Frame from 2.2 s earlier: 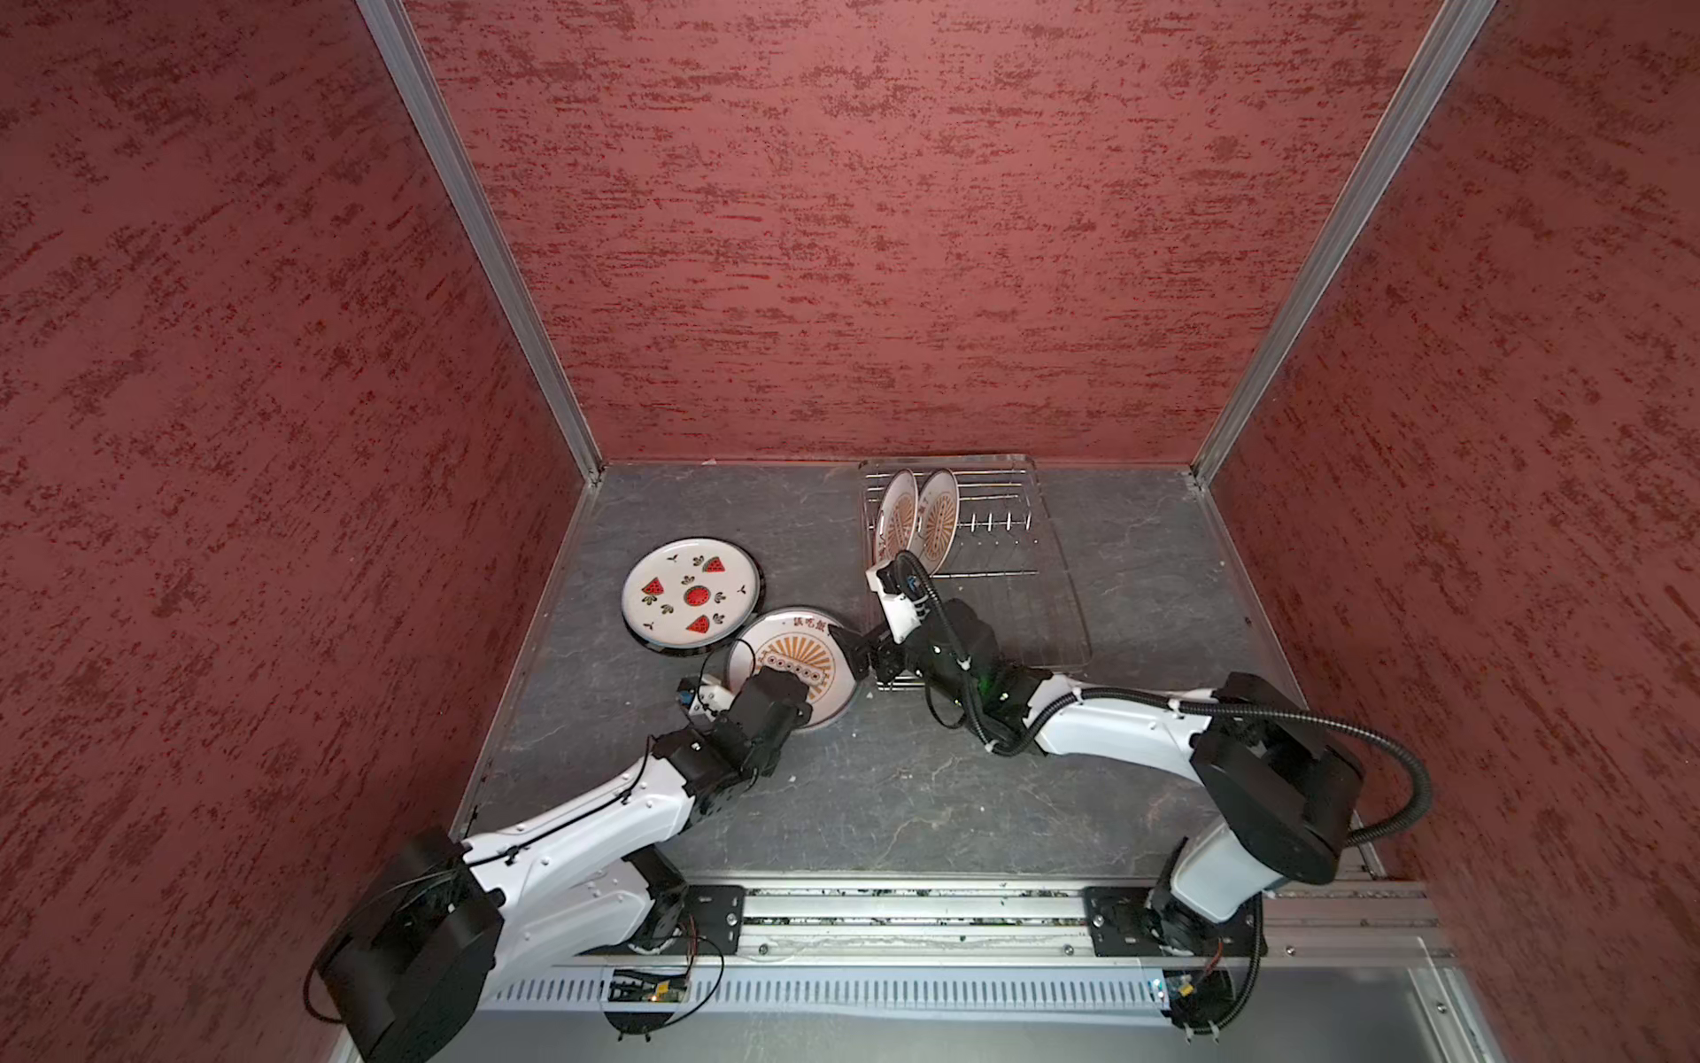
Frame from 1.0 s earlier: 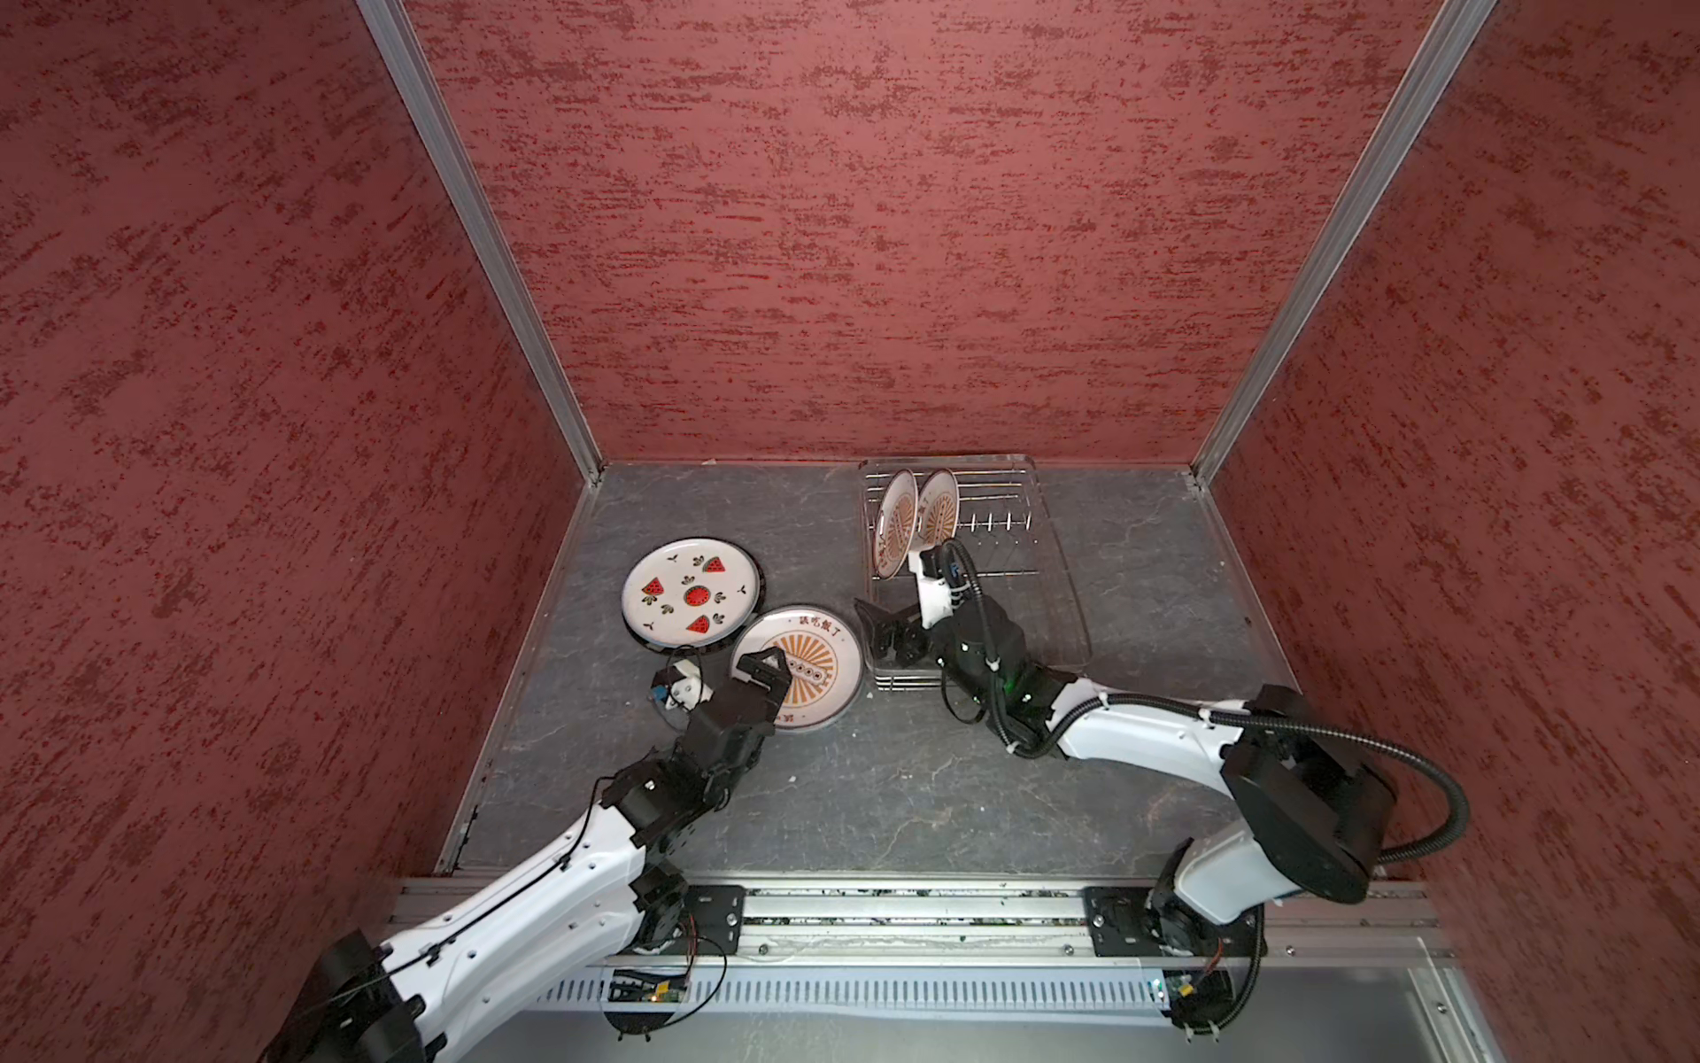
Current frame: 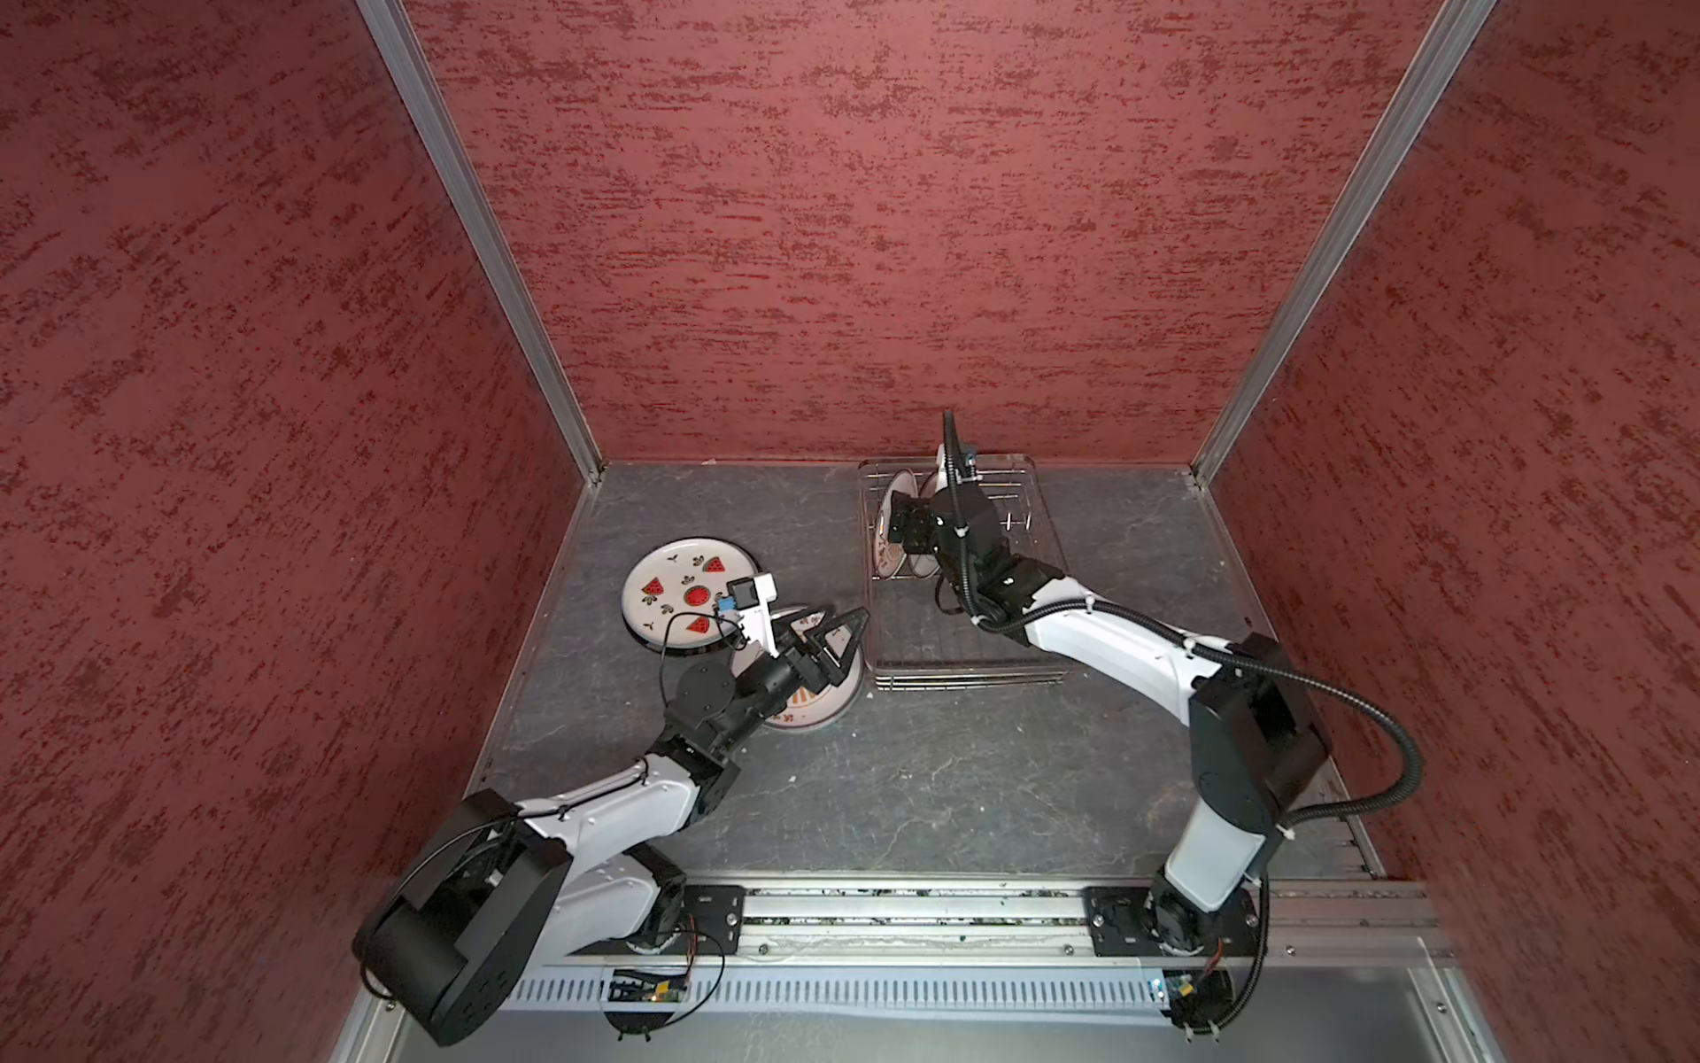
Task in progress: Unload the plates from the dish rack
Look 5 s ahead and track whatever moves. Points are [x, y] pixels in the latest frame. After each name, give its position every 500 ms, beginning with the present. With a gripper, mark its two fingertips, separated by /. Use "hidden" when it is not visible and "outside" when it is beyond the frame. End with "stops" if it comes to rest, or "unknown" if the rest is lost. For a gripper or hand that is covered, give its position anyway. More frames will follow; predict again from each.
white plate with orange sunburst: [895, 524] [895, 524] [895, 524] [895, 524] [894, 523] [895, 516] [942, 527] [965, 555] [955, 600] [951, 613] [949, 615]
robot's left gripper: [835, 604]/[866, 613] [842, 610]/[873, 619] [841, 614]/[874, 628] [837, 616]/[873, 629] [836, 616]/[873, 628] [833, 616]/[871, 626] [834, 618]/[871, 630] [844, 621]/[880, 637] [868, 632]/[901, 648] [883, 639]/[899, 644] [888, 634]/[895, 635]
robot's right gripper: [898, 493]/[956, 495] [913, 488]/[937, 489] [918, 493]/[933, 493] [920, 489]/[925, 489] [922, 490]/[926, 490] [936, 473]/[940, 472] [982, 494]/[986, 495] [1031, 547]/[1034, 547] [1019, 584]/[1020, 584] [1017, 594]/[1018, 594] [1013, 596]/[1015, 595]

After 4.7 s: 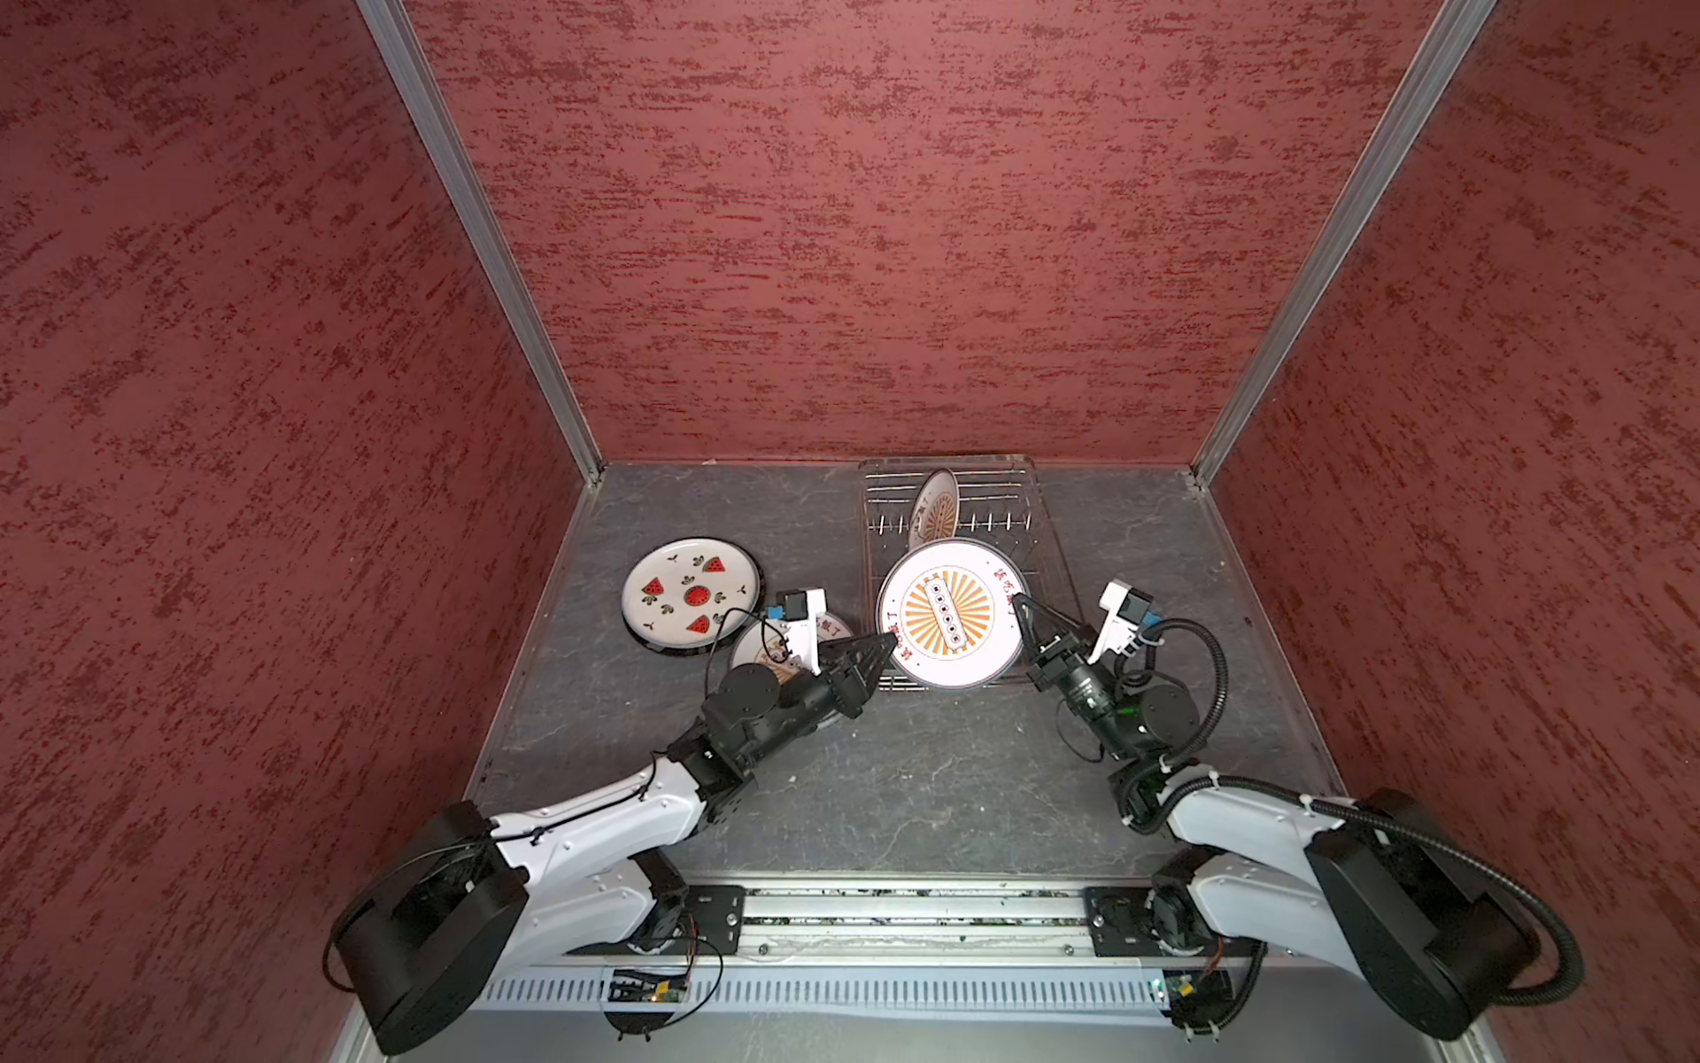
white plate with orange sunburst: [951, 614] [948, 617] [948, 614] [935, 616] [915, 610] [886, 604] [842, 610] [796, 618] [779, 640] [780, 651] [783, 656]
robot's left gripper: [886, 635]/[895, 638] [892, 634]/[898, 636] [901, 633]/[903, 633] [893, 633]/[895, 634] [870, 634]/[872, 634] [846, 634]/[848, 634] [798, 633]/[800, 632] [767, 654]/[768, 652] [760, 679]/[761, 676] [761, 686]/[762, 682] [762, 693]/[763, 689]
robot's right gripper: [1016, 596]/[1017, 595] [1011, 598]/[1012, 597] [1011, 597]/[1013, 596] [1003, 601]/[1011, 595] [983, 600]/[1009, 581] [963, 600]/[990, 577] [917, 593]/[957, 568] [851, 597]/[894, 564] [818, 618]/[866, 582] stops

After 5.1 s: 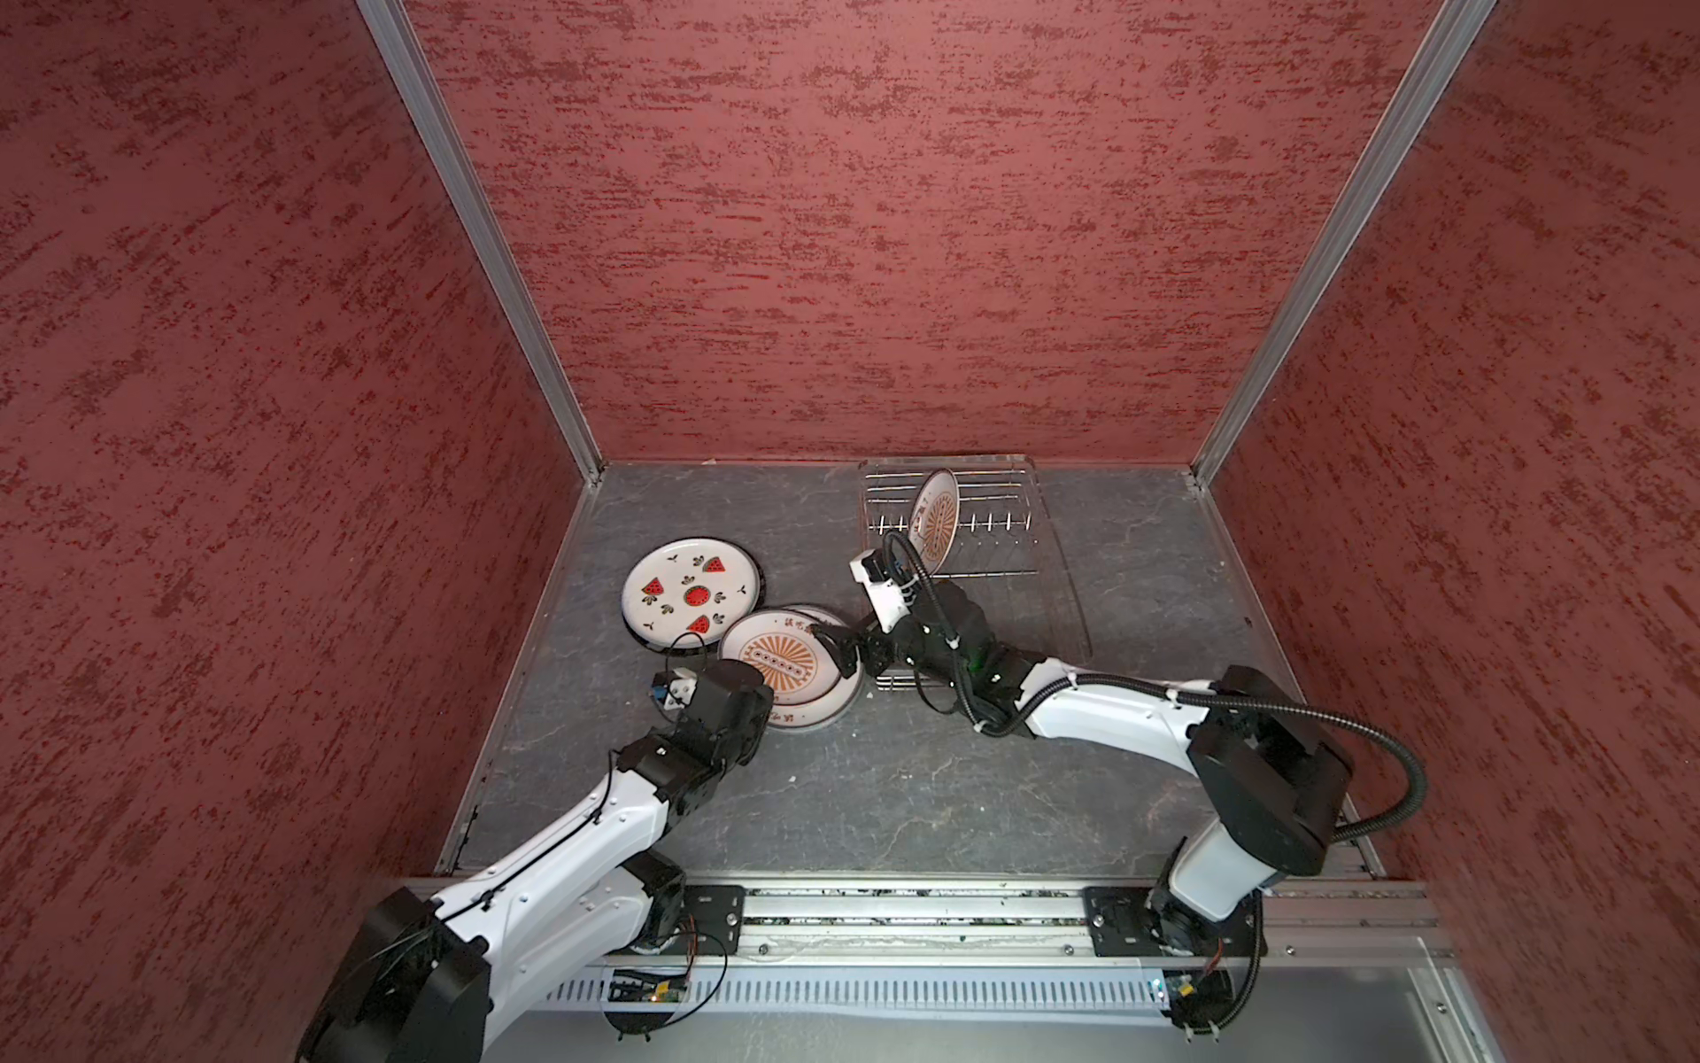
robot's left gripper: [762, 693]/[763, 690] [770, 694]/[771, 690] [777, 696]/[780, 684] [774, 706]/[780, 679] [763, 707]/[769, 675] [768, 711]/[777, 674] [763, 713]/[772, 674] [761, 715]/[772, 675] [760, 696]/[784, 647] [836, 644]/[871, 640] [845, 640]/[880, 644]
robot's right gripper: [813, 628]/[861, 589] [813, 629]/[862, 591] [814, 628]/[864, 589] [814, 628]/[864, 589] [811, 637]/[859, 597] [813, 639]/[861, 599] [813, 637]/[861, 598] [820, 638]/[870, 598] [848, 597]/[906, 569] [948, 526]/[1008, 524] [952, 490]/[991, 494]

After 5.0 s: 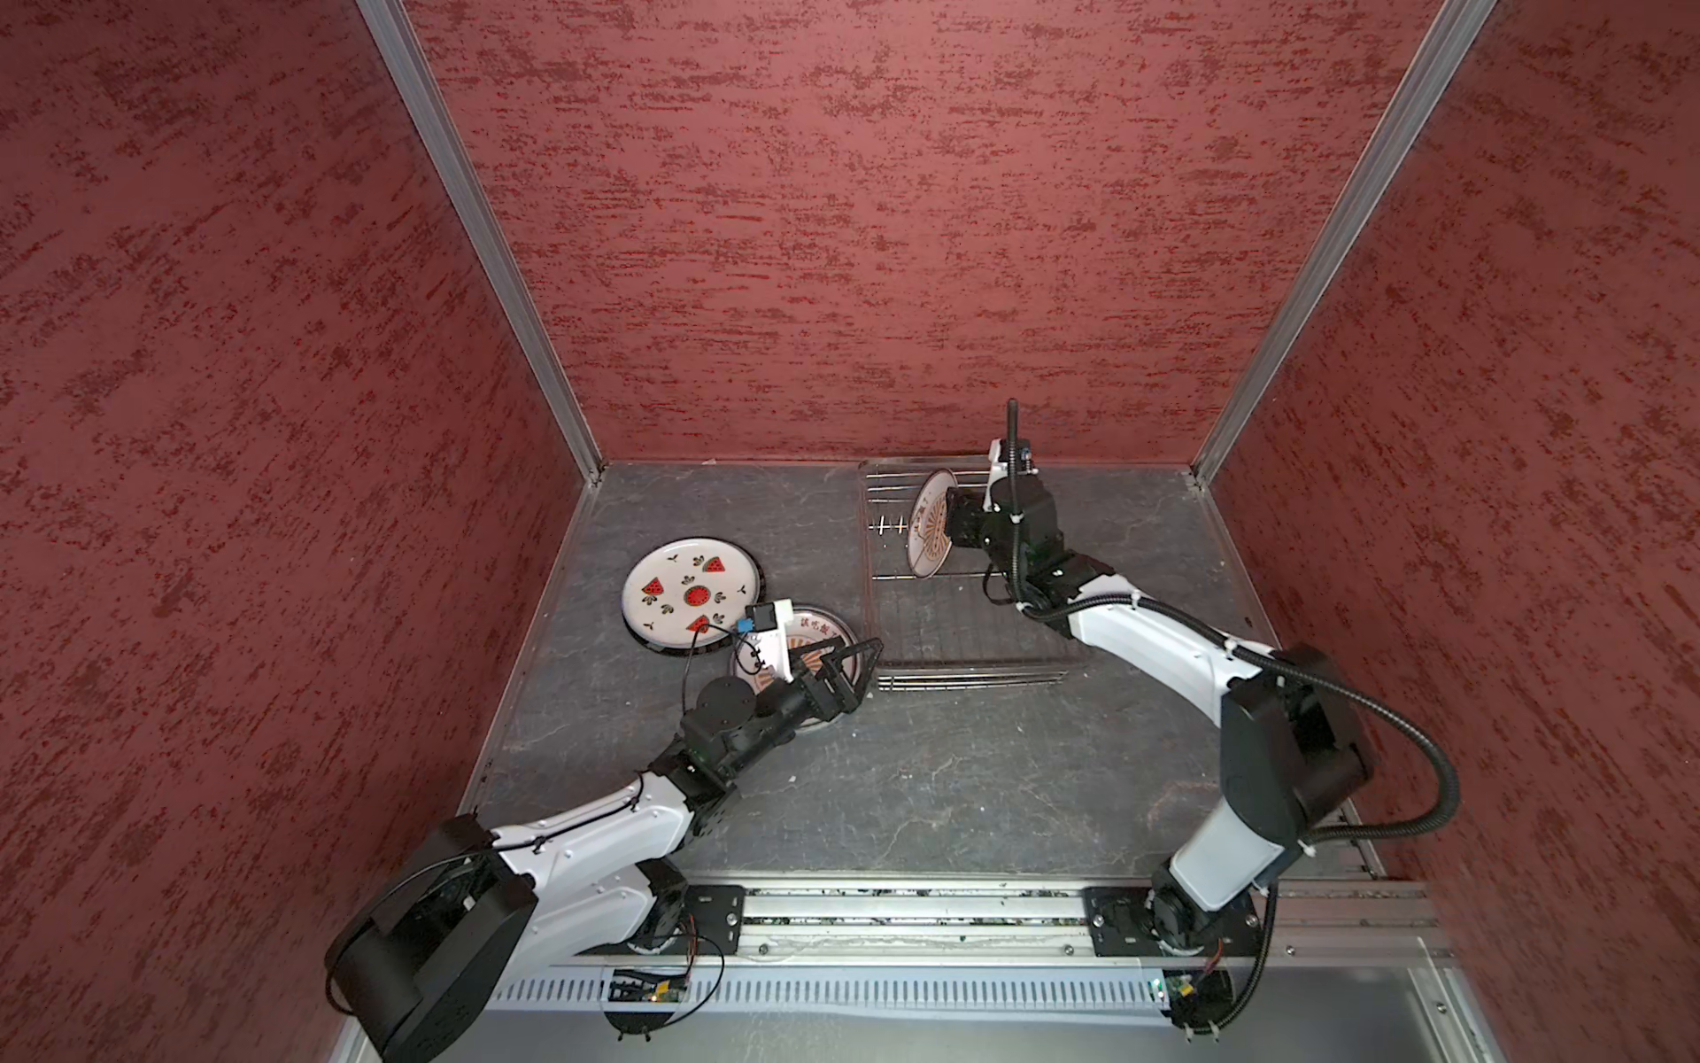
white plate with orange sunburst: [935, 521] [935, 521] [935, 521] [936, 521] [938, 521] [940, 521] [964, 533] [993, 547] [974, 587] [960, 605] [956, 616]
robot's left gripper: [845, 640]/[880, 644] [831, 639]/[867, 646] [812, 641]/[848, 647] [810, 644]/[847, 649] [805, 643]/[843, 646] [806, 646]/[845, 647] [808, 644]/[846, 646] [812, 640]/[850, 642] [835, 631]/[874, 641] [857, 636]/[895, 652] [894, 629]/[920, 640]
robot's right gripper: [952, 490]/[991, 494] [947, 494]/[971, 496] [955, 497]/[964, 497] [961, 498]/[965, 498] [959, 496]/[962, 496] [969, 485]/[973, 485] [1003, 498]/[1007, 498] [1047, 536]/[1051, 537] [1029, 580]/[1031, 580] [1018, 591]/[1020, 591] [1016, 600]/[1017, 599]

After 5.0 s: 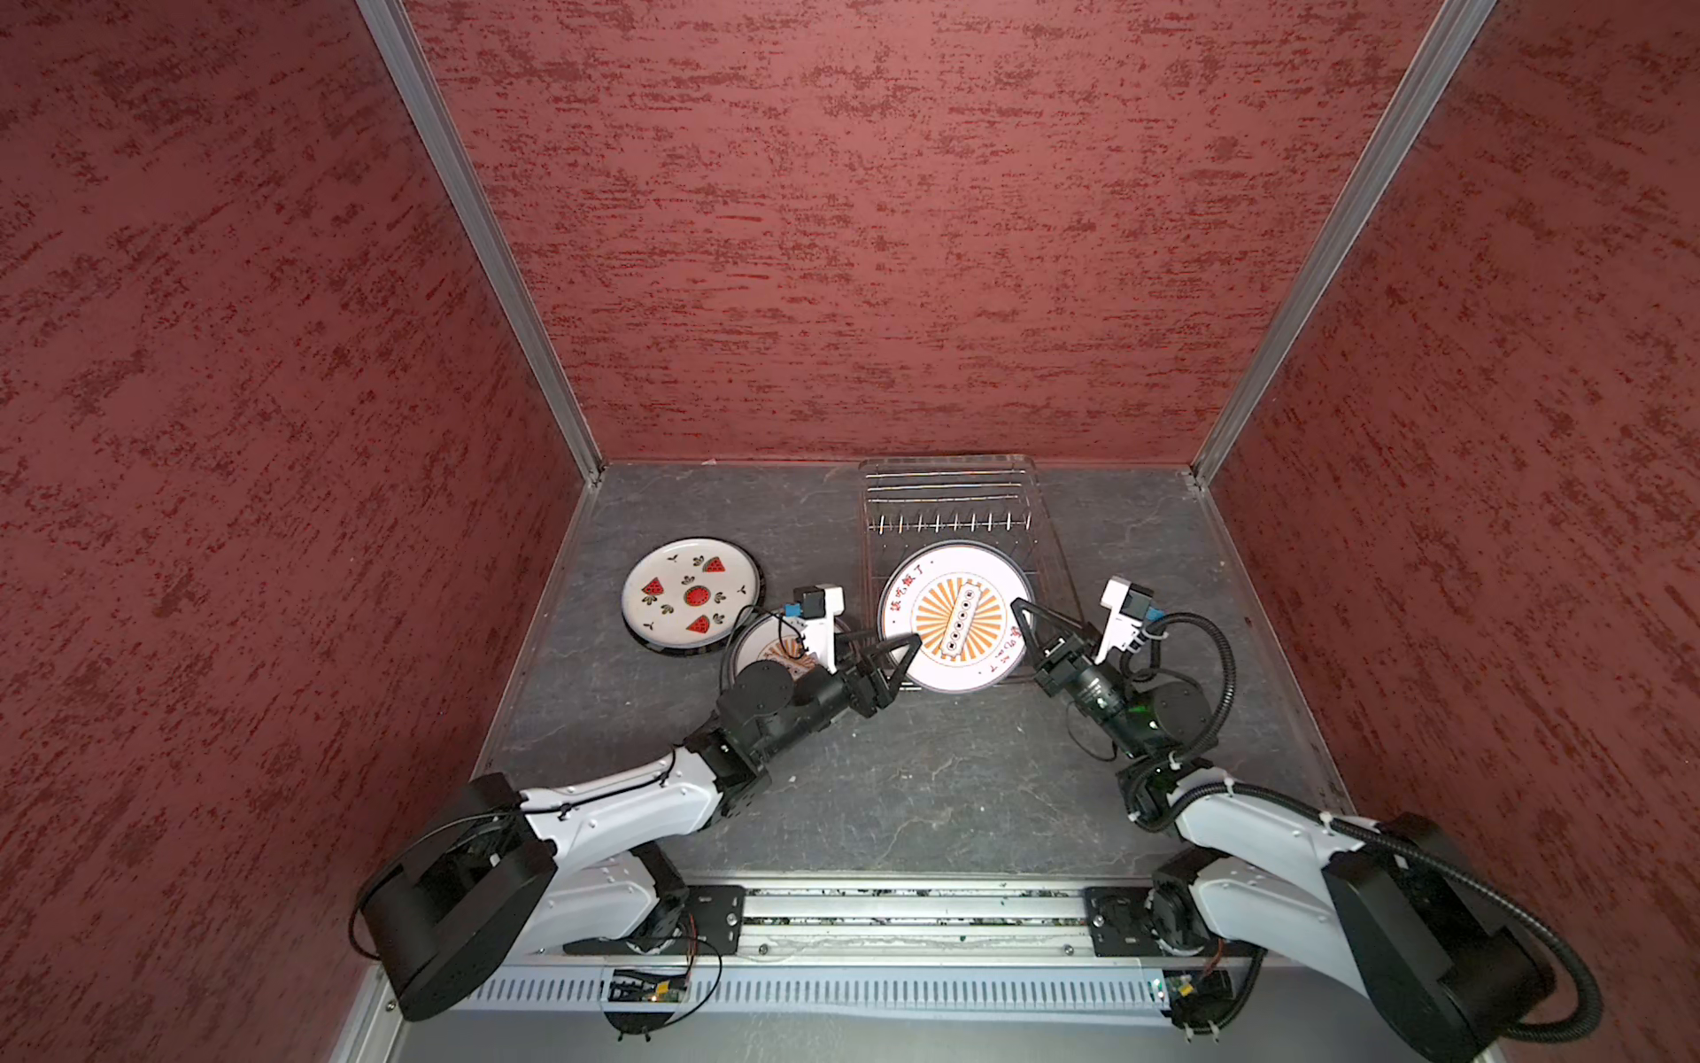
white plate with orange sunburst: [956, 617] [956, 617] [954, 617] [955, 618] [956, 619] [945, 617] [911, 607] [878, 598] [844, 594] [813, 597] [774, 621]
robot's left gripper: [895, 630]/[919, 640] [903, 633]/[914, 637] [906, 635]/[909, 636] [903, 630]/[906, 631] [904, 636]/[906, 637] [898, 636]/[900, 636] [865, 637]/[867, 637] [833, 632]/[835, 632] [807, 633]/[809, 632] [779, 640]/[781, 639] [749, 666]/[751, 663]
robot's right gripper: [1016, 600]/[1017, 599] [1017, 599]/[1018, 598] [1014, 597]/[1016, 596] [1007, 594]/[1010, 592] [985, 599]/[1010, 579] [982, 604]/[1005, 582] [978, 610]/[1000, 586] [954, 618]/[975, 589] [905, 627]/[930, 592] [853, 640]/[885, 602] [848, 640]/[884, 604]

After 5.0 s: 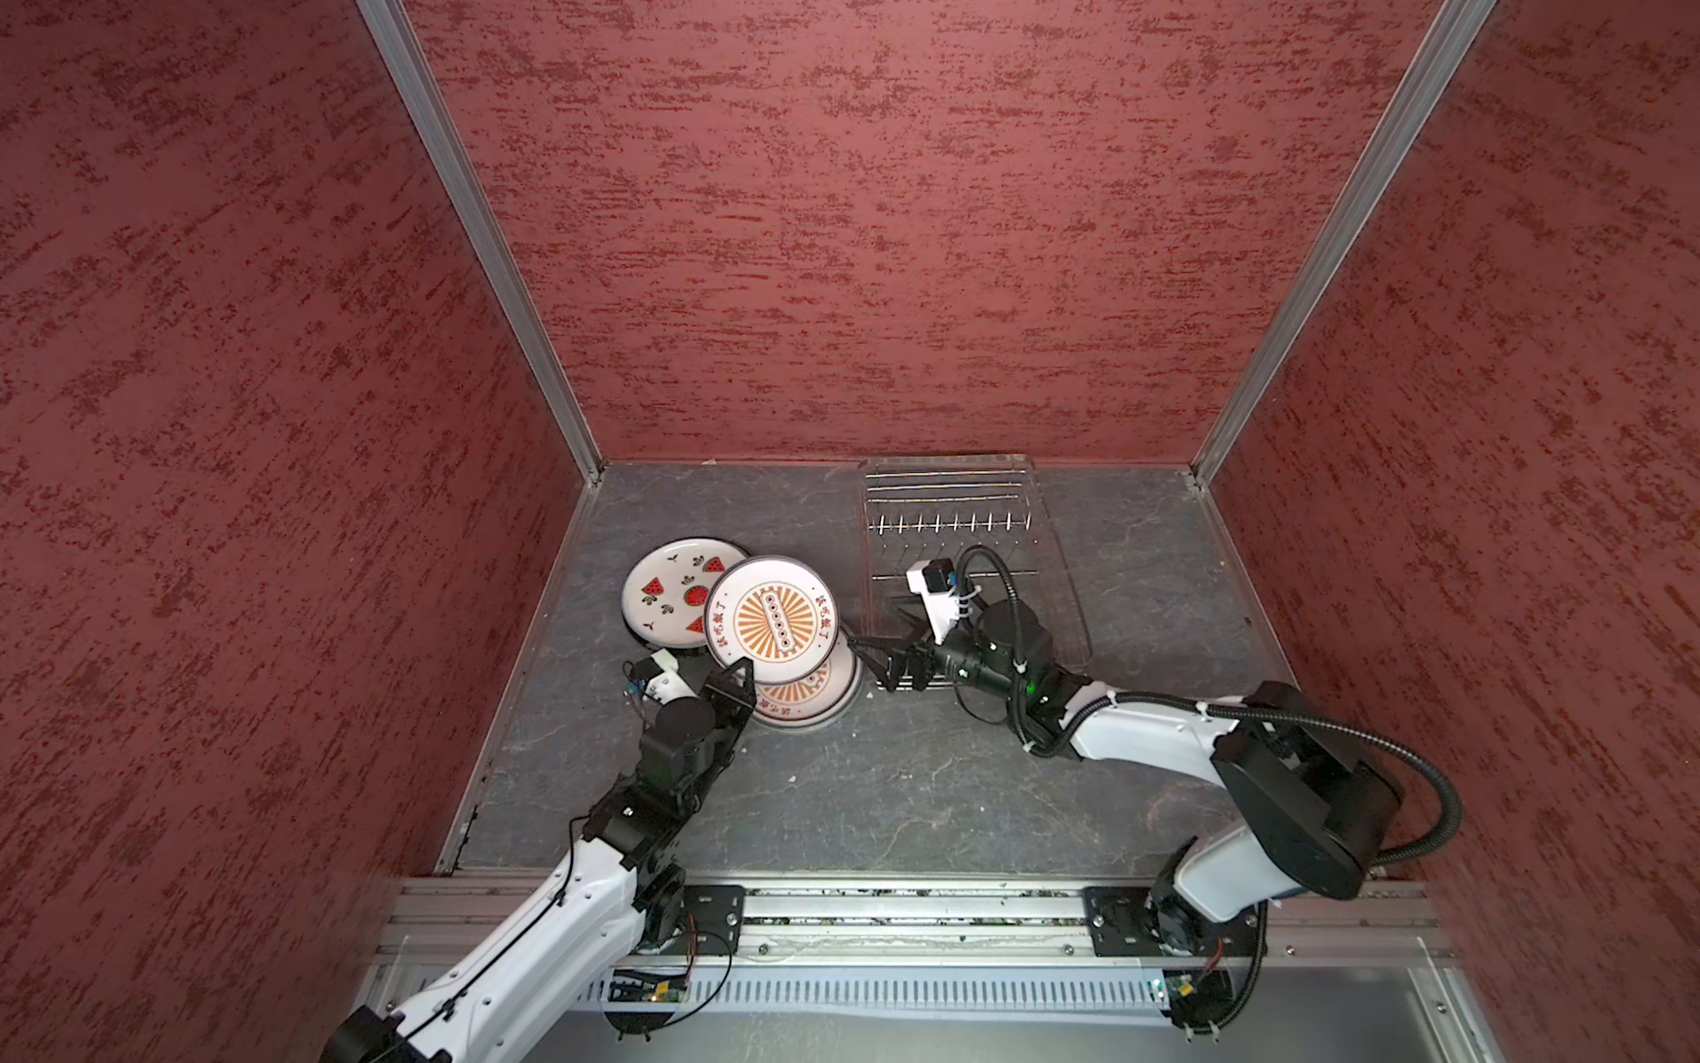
white plate with orange sunburst: [773, 619] [784, 646] [790, 656] stops
robot's left gripper: [749, 664]/[751, 661] [761, 689]/[762, 686] [766, 694]/[767, 690] [766, 704]/[775, 679] [760, 705]/[772, 670] [757, 708]/[771, 671] [754, 711]/[768, 674] [754, 709]/[768, 672] [749, 709]/[764, 670] [737, 697]/[763, 645] [750, 642]/[785, 619]
robot's right gripper: [849, 640]/[884, 604] [840, 643]/[877, 606] [837, 648]/[875, 611] [836, 648]/[875, 610] [832, 643]/[872, 606] [833, 646]/[873, 609] [833, 645]/[873, 609] [833, 647]/[873, 610] [832, 646]/[873, 609] [846, 635]/[889, 598] [901, 579]/[961, 560]

